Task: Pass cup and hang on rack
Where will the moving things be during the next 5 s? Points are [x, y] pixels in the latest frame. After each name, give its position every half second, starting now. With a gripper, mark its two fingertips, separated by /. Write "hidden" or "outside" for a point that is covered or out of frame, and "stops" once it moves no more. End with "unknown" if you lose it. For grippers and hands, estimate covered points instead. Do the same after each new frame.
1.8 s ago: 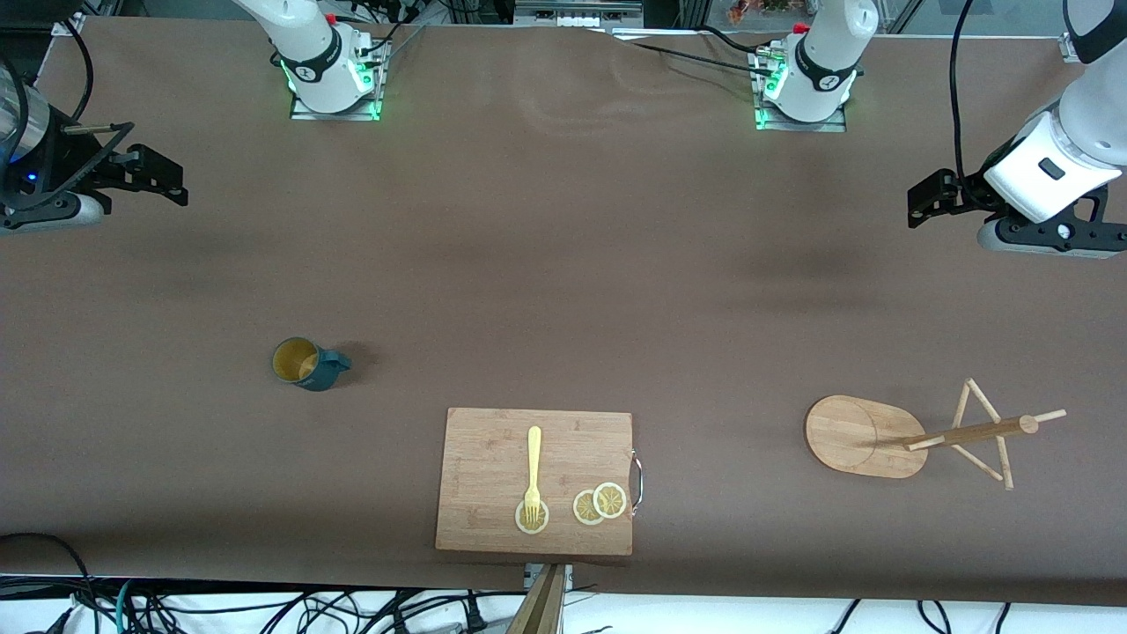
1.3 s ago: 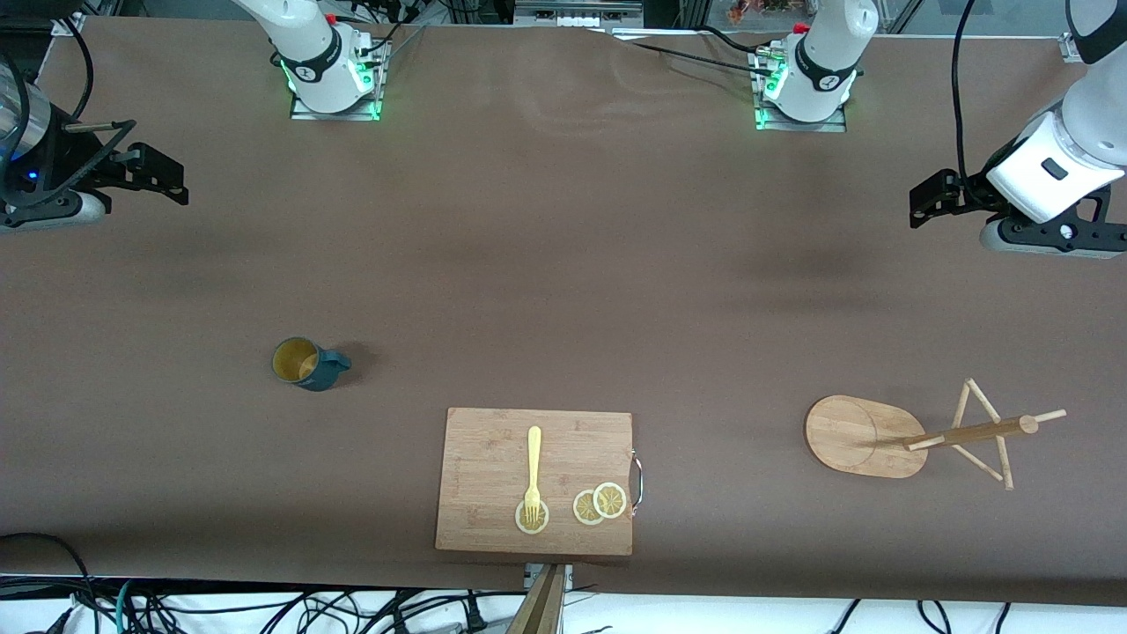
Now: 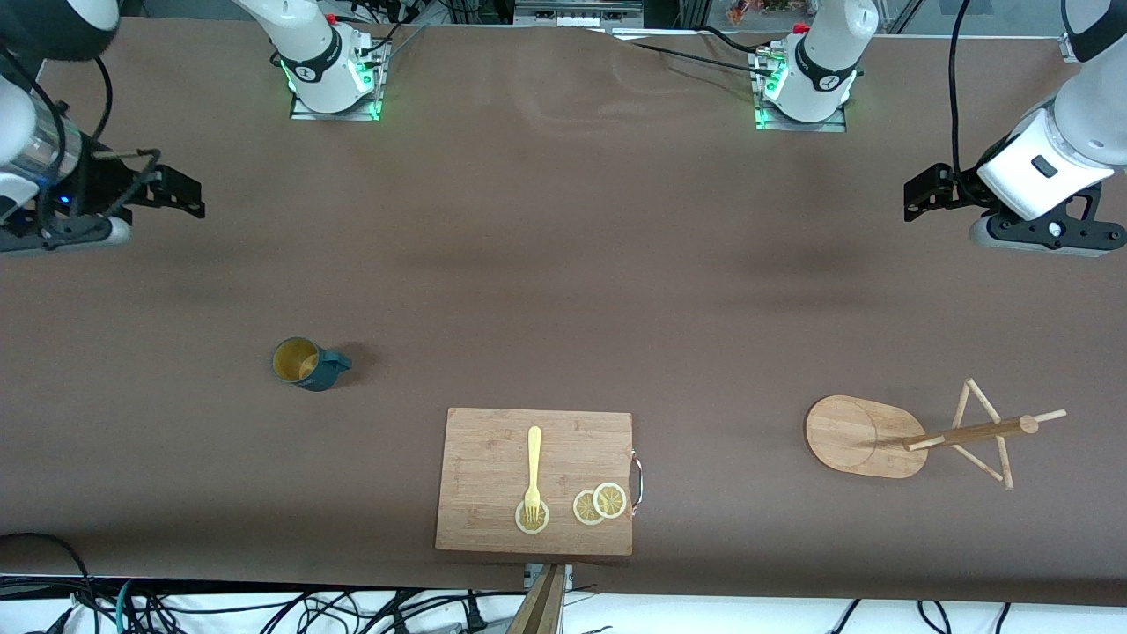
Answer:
teal mug with yellow interior: [308, 365] [308, 365] [308, 365] [308, 365] [309, 364] [349, 358] [389, 352] [459, 333] [583, 289] [650, 260] [654, 264]
robot's right gripper: [134, 220]/[200, 213] [196, 279]/[252, 273] [227, 333]/[277, 329] [231, 359]/[279, 355] [249, 363]/[288, 360] [274, 362]/[287, 361] [313, 362]/[316, 362] [427, 333]/[429, 333] [558, 287]/[560, 287] [627, 251]/[630, 251] [630, 259]/[632, 259]

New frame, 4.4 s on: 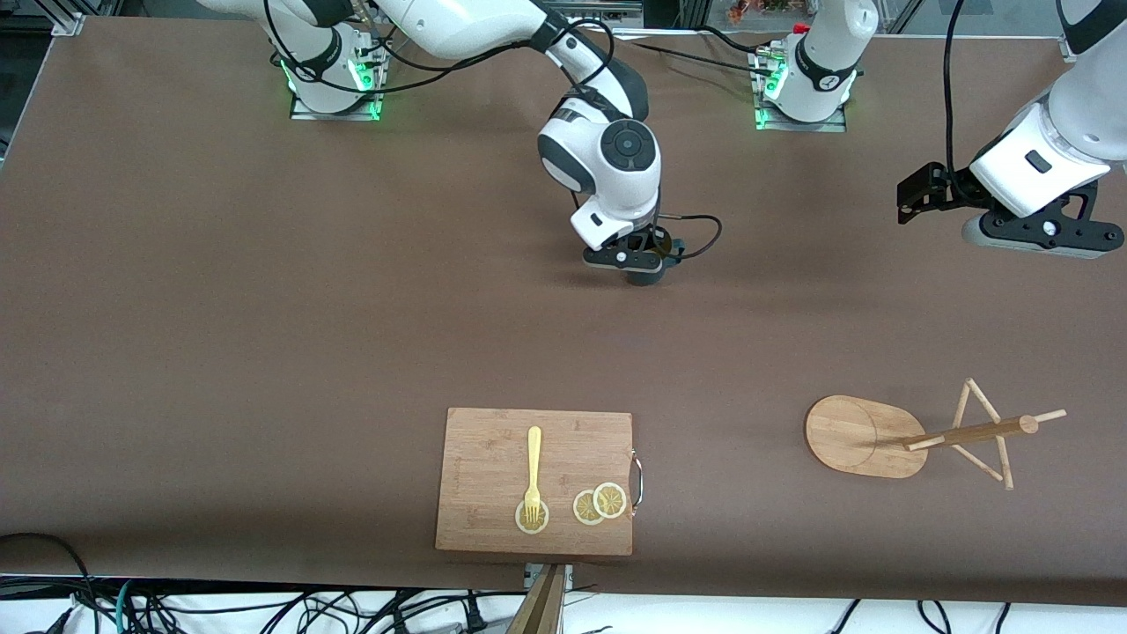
robot's left gripper: [902, 217]/[973, 226] [899, 216]/[970, 226] [898, 216]/[970, 226] [893, 213]/[963, 223] [820, 205]/[884, 218] [745, 237]/[804, 241] [678, 243]/[730, 245] [684, 239]/[733, 254] [692, 241]/[725, 279] [702, 243]/[718, 290] [688, 240]/[692, 287]
robot's right gripper: [624, 252]/[626, 252] [630, 259]/[632, 259] [622, 259]/[648, 264] [560, 263]/[612, 277] [346, 286]/[407, 300] [187, 258]/[252, 264] [157, 223]/[220, 228] [142, 205]/[206, 210] [136, 210]/[202, 214] [122, 209]/[189, 215] [122, 212]/[190, 217]

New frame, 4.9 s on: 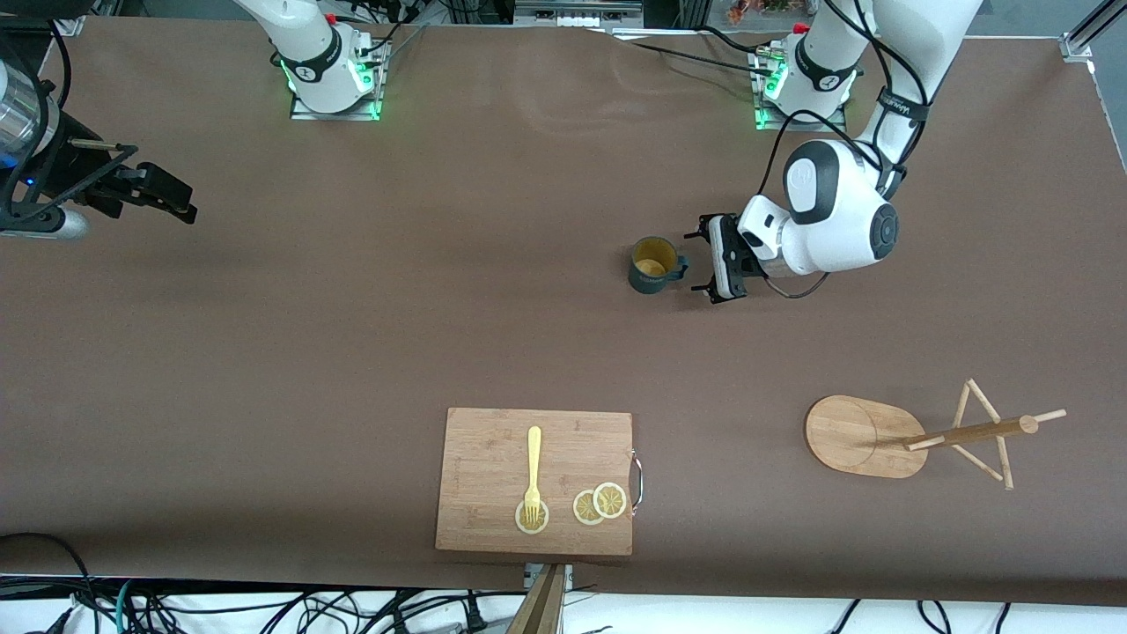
teal mug with yellow interior: [655, 266] [655, 266] [655, 266] [654, 266] [654, 266] [665, 282] [725, 295] [796, 284] [868, 271] [904, 293] [930, 318]
robot's left gripper: [687, 239]/[694, 286] [700, 245]/[698, 292] [680, 244]/[677, 285] [674, 256]/[673, 270] [675, 260]/[674, 269] [686, 269]/[687, 280] [744, 278]/[745, 288] [827, 257]/[827, 265] [900, 250]/[897, 254] [945, 276]/[941, 276] [968, 309]/[962, 306]

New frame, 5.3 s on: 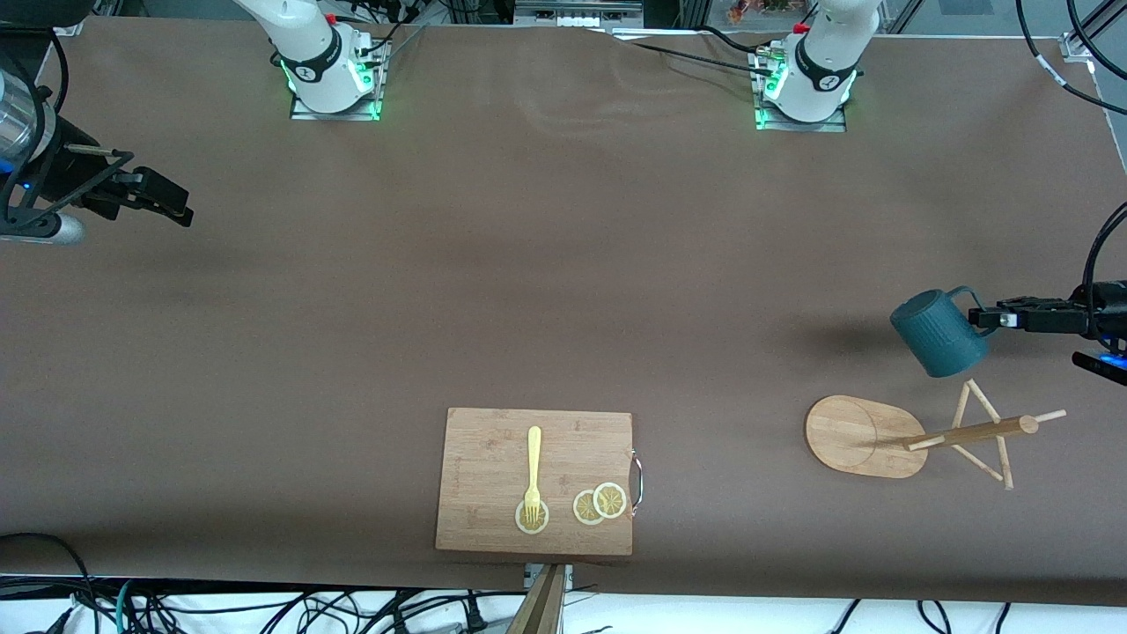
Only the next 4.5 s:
teal mug with yellow interior: [940, 331] [944, 353] [955, 367] [967, 380] [969, 388] [964, 391] stops
robot's left gripper: [976, 318]/[969, 315] [980, 341]/[973, 338] [1002, 362]/[993, 359] [1012, 372]/[1002, 368] [1034, 375]/[1002, 365] [1045, 328]/[1029, 328] [1016, 300]/[1054, 315] [961, 296]/[1027, 312] [889, 288]/[960, 305] [903, 252]/[971, 262]

